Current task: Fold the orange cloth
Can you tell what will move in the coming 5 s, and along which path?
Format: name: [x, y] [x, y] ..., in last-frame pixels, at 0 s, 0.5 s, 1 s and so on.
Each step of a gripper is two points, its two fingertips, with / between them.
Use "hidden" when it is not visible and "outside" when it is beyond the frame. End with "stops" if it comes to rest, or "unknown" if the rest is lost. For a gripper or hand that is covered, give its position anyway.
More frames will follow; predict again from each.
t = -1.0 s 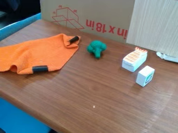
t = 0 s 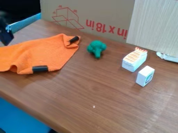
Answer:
orange cloth: [38, 55] [38, 55] [38, 55] [38, 55] [38, 55] [37, 56] [36, 57] [36, 58] [34, 57] [31, 52] [30, 49]
black robot gripper: [6, 46]/[0, 36] [14, 55]/[0, 45] [23, 66]/[6, 54] [26, 69]/[10, 58] [30, 73]/[14, 61] [30, 68]/[16, 59] [27, 58]/[17, 53] [25, 48]/[18, 48] [22, 36]/[16, 37] [16, 20]/[12, 19] [12, 13]/[8, 13]

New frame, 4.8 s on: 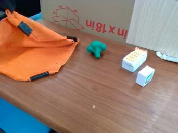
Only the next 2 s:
orange cloth: [30, 48] [31, 49] [33, 51] stops
black robot gripper: [12, 12]/[8, 11] [13, 15]/[9, 14] [14, 20]/[9, 20] [17, 17]/[7, 18] [21, 14]/[4, 16]

